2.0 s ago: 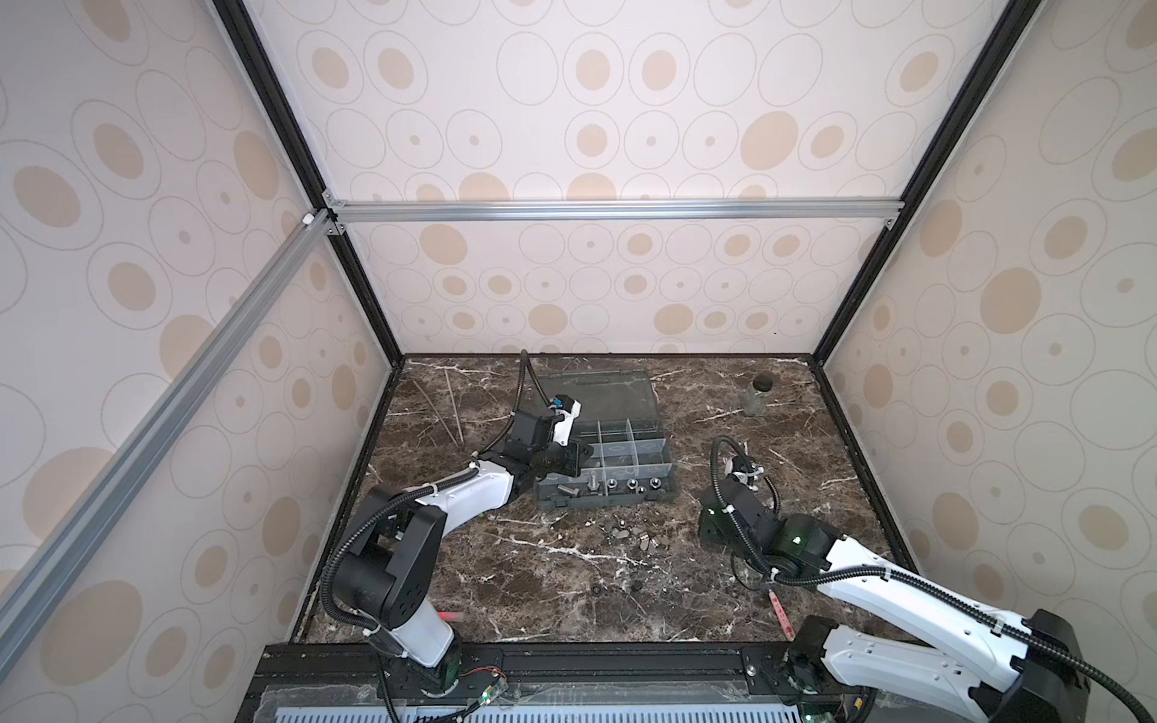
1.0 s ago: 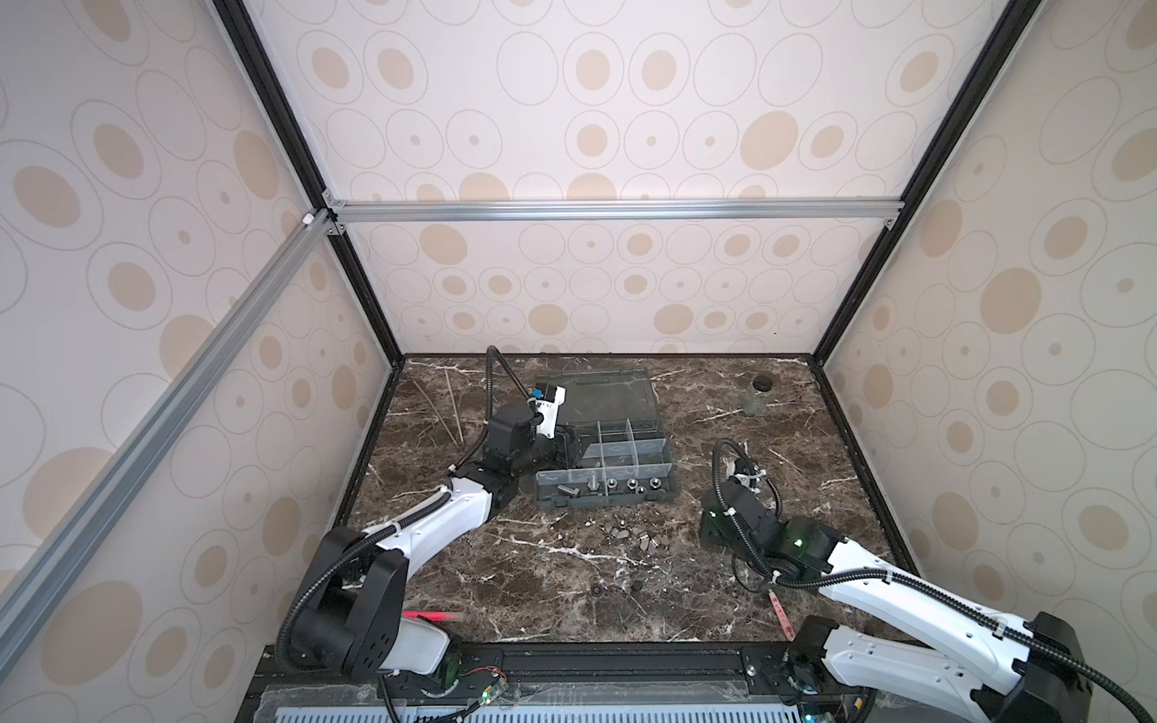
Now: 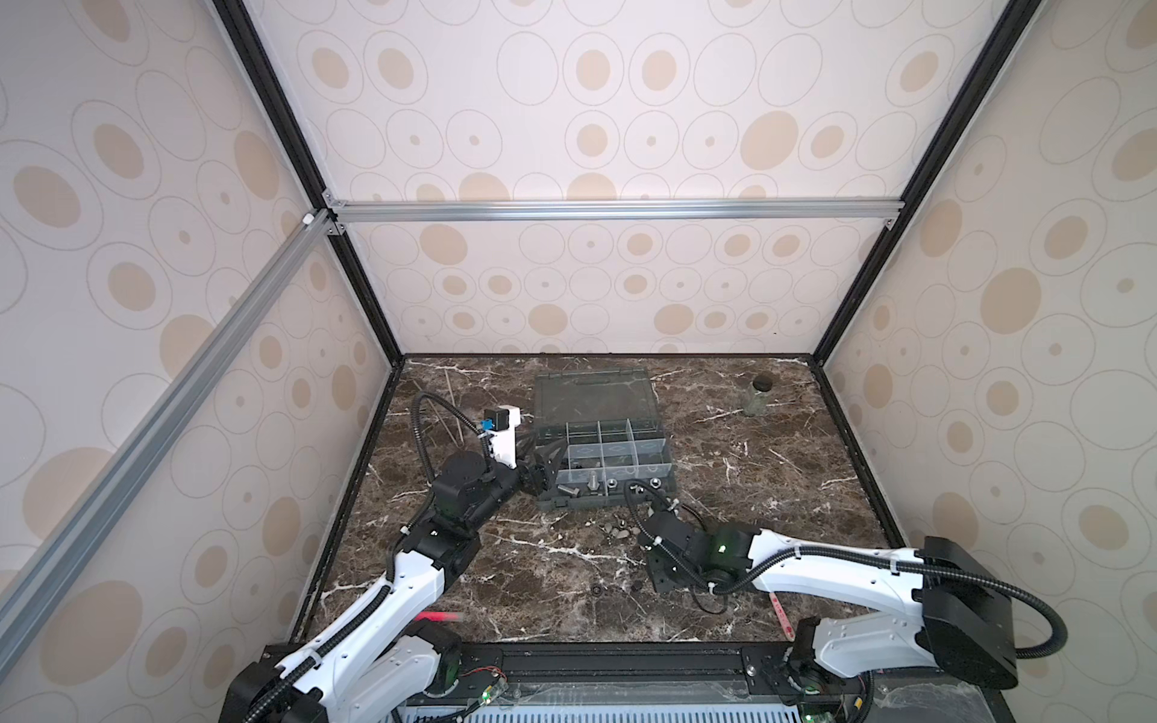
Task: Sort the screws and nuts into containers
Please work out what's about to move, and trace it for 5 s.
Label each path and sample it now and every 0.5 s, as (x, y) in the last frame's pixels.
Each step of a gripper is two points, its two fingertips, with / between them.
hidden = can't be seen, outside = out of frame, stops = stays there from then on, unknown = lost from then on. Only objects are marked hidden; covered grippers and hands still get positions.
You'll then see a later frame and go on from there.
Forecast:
black nut: (636, 604) (636, 604) (636, 604) (636, 604) hidden hidden hidden (588, 463) stops
left gripper: (559, 459)/(551, 488) (557, 463)/(551, 495) (557, 463)/(551, 495) (557, 463)/(551, 495) (552, 467)/(546, 500) (548, 472)/(541, 504) (547, 474)/(539, 508) (549, 474)/(540, 508) (554, 472)/(546, 505) (565, 492)/(556, 519) (578, 518)/(566, 538)
right gripper: (658, 595)/(653, 580) (638, 606)/(629, 595) (642, 607)/(629, 600) (640, 607)/(631, 602) (616, 531)/(608, 524) (593, 454)/(586, 447) (596, 462)/(587, 453) (621, 460)/(613, 449) (640, 491)/(634, 477) (646, 501)/(642, 486) (650, 504)/(646, 489)

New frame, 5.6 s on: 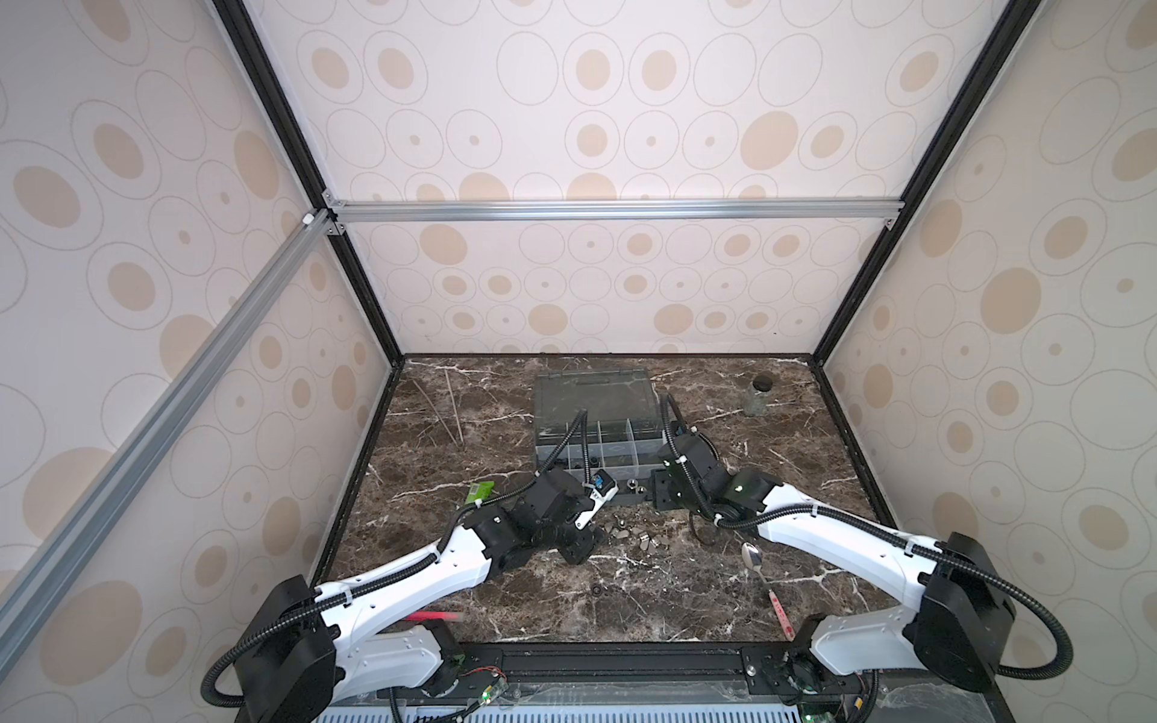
black nut: (593, 609) (593, 609) hidden hidden hidden hidden hidden hidden (595, 461) stops
left gripper: (593, 549)/(578, 560) (599, 577)/(580, 586) (602, 593)/(582, 601) (603, 606)/(584, 611) (598, 599)/(584, 603) (594, 579)/(581, 583) (597, 488)/(586, 494) (595, 459)/(584, 465) (562, 454)/(551, 461) (532, 479)/(521, 490) (526, 482)/(516, 495)
right gripper: (654, 508)/(651, 492) (665, 511)/(661, 495) (673, 514)/(670, 498) (680, 517)/(678, 501) (684, 517)/(681, 501) (687, 517)/(685, 501) (693, 520)/(690, 504) (700, 524)/(696, 508) (703, 526)/(700, 510) (696, 528)/(692, 512) (678, 531)/(675, 515)

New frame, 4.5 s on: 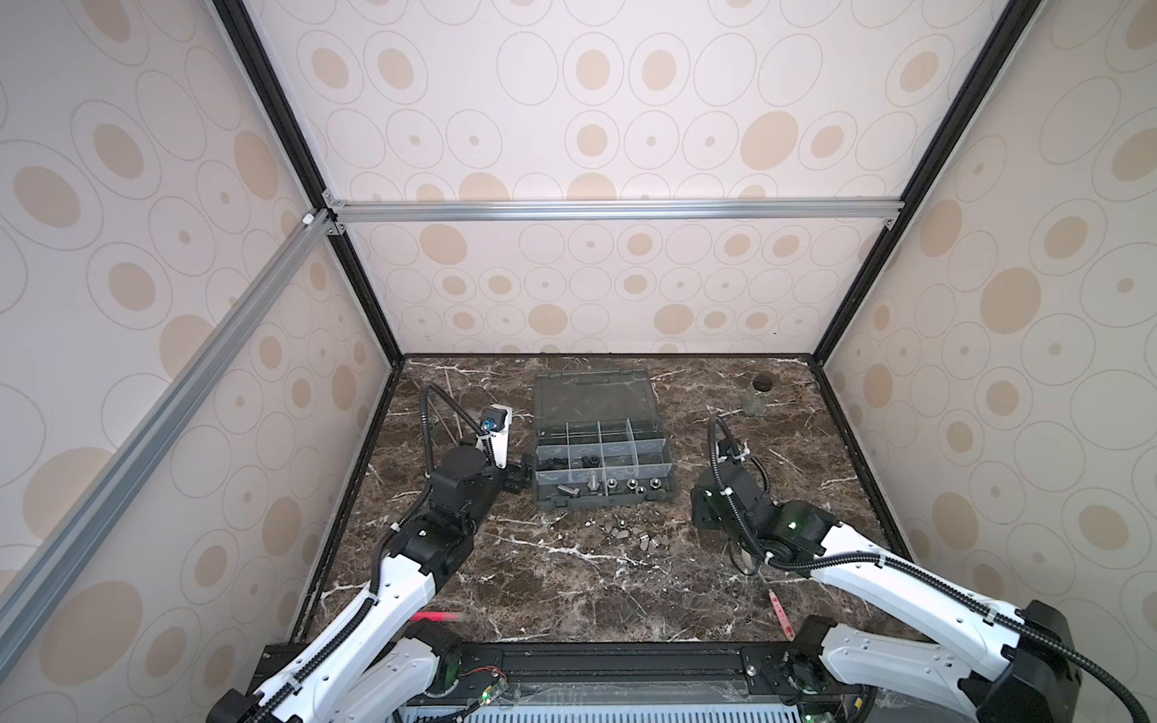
silver nut: (620, 533) (620, 533) (620, 533) (620, 533) (620, 533) hidden hidden hidden hidden hidden (615, 459)
left gripper: (532, 479)/(521, 490) (526, 482)/(516, 495) (524, 480)/(515, 495) (525, 479)/(516, 495) (527, 479)/(520, 493) (531, 479)/(524, 494) (537, 480)/(530, 498) (546, 478)/(539, 500) (558, 483)/(549, 506) (574, 492)/(564, 517) (582, 505)/(572, 530)
right gripper: (696, 528)/(692, 512) (678, 531)/(675, 515) (656, 534)/(652, 520) (635, 536)/(630, 524) (627, 539)/(621, 528) (625, 532)/(620, 523) (625, 502)/(617, 494) (621, 470)/(614, 462) (619, 469)/(611, 461) (624, 473)/(617, 462) (643, 489)/(637, 476)

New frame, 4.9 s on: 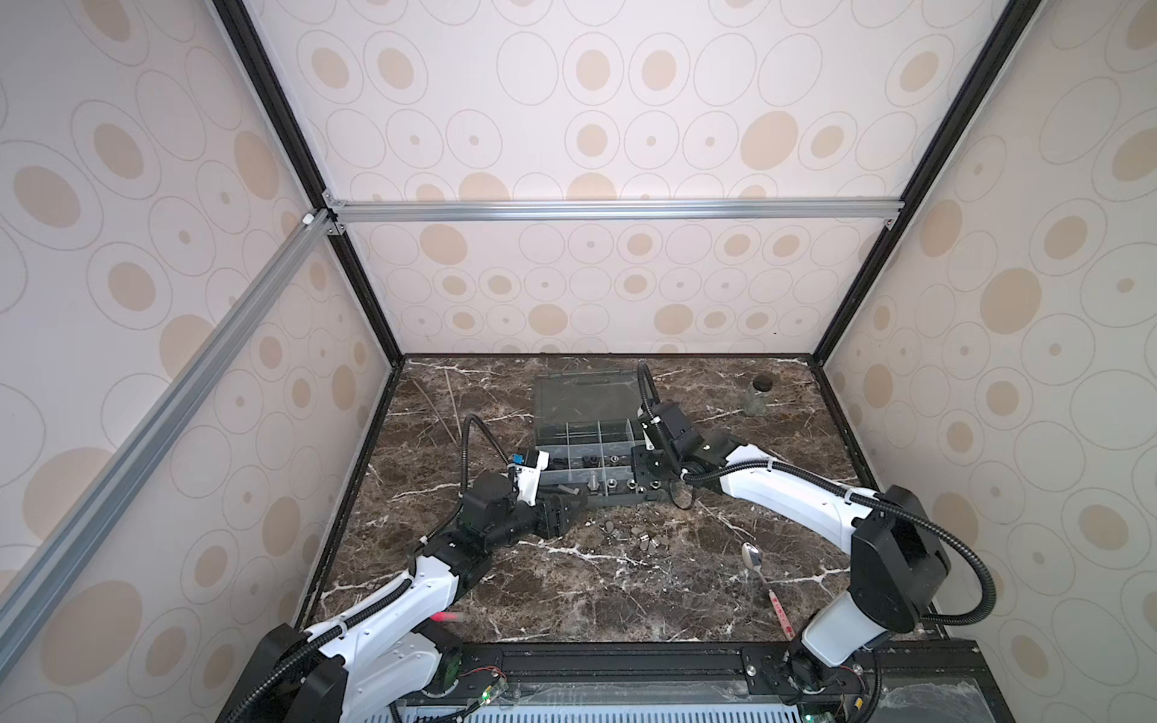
left gripper: (584, 501)/(573, 526) (577, 524)/(569, 548) (588, 537)/(578, 559) (604, 531)/(598, 551) (611, 529)/(604, 547) (618, 526)/(611, 542) stops
right gripper: (638, 486)/(633, 474) (660, 501)/(656, 486) (671, 512)/(667, 495) (676, 513)/(673, 497) (679, 515)/(676, 499) (683, 517)/(680, 501) stops

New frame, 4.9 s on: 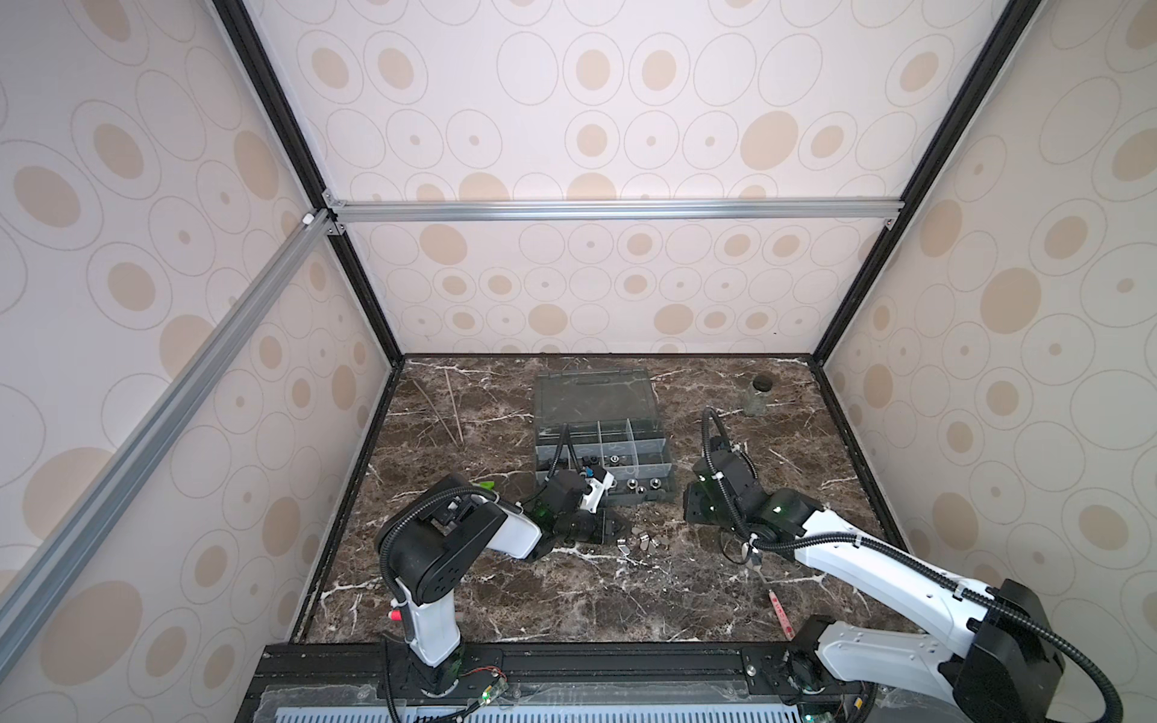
left gripper: (618, 524)/(611, 542) (621, 524)/(612, 542) (614, 521)/(606, 540) (583, 513)/(575, 534) (558, 512)/(549, 533) (551, 516)/(542, 536) (549, 517)/(540, 538) (548, 519)/(539, 541) (549, 518)/(540, 541) (553, 515)/(544, 537) (565, 513)/(556, 535)
right gripper: (687, 521)/(683, 504) (686, 522)/(682, 505) (672, 532)/(668, 515) (638, 552)/(632, 537) (619, 556)/(613, 543) (615, 555)/(610, 544) (614, 531)/(608, 522) (618, 463)/(610, 454) (621, 467)/(613, 457) (645, 479)/(640, 466) (676, 502)/(673, 486)

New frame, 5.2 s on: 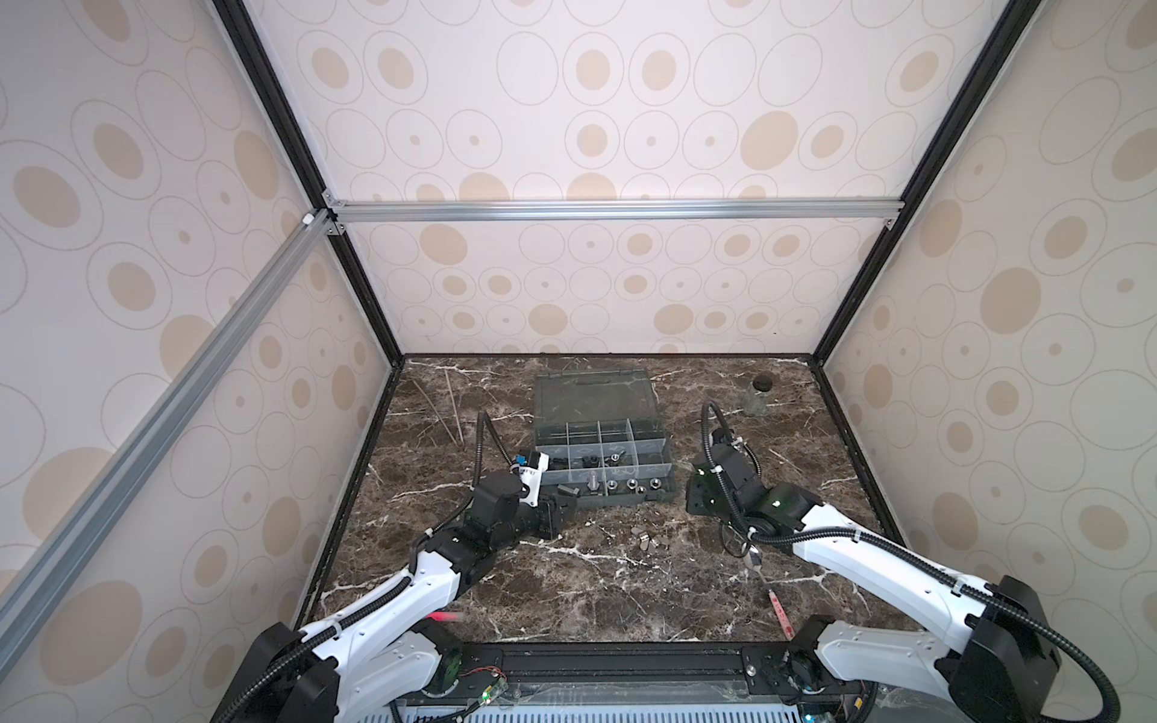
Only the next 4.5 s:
left gripper: (571, 513)/(562, 535) (606, 524)/(595, 546) (636, 531)/(622, 548) (649, 535)/(637, 551) stops
right gripper: (691, 513)/(687, 497) (701, 524)/(698, 508) (704, 529)/(701, 513) (709, 534)/(705, 517) (711, 535)/(707, 519) stops

